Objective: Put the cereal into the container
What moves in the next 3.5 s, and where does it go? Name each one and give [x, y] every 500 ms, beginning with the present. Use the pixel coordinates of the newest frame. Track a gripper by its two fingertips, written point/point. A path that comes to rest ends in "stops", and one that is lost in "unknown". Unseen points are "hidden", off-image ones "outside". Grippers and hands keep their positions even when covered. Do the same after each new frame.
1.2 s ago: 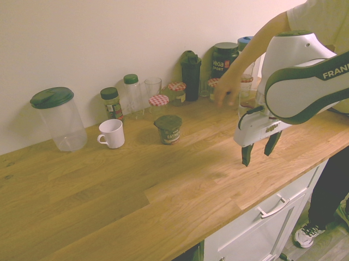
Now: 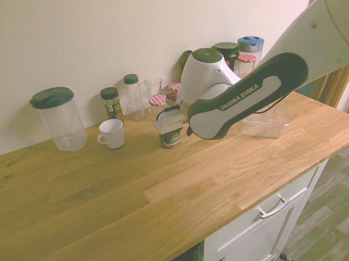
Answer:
oatmeal cereal cup: [170, 133] [169, 131] [169, 130] [171, 118] [226, 88] [263, 81] [265, 98] [260, 105]
robot gripper: [164, 146]/[189, 136] [160, 143]/[183, 135] [162, 142]/[180, 135] [164, 130]/[181, 123] [217, 98]/[237, 93] [254, 91]/[274, 86] [256, 107]/[276, 104] [251, 113]/[272, 110]

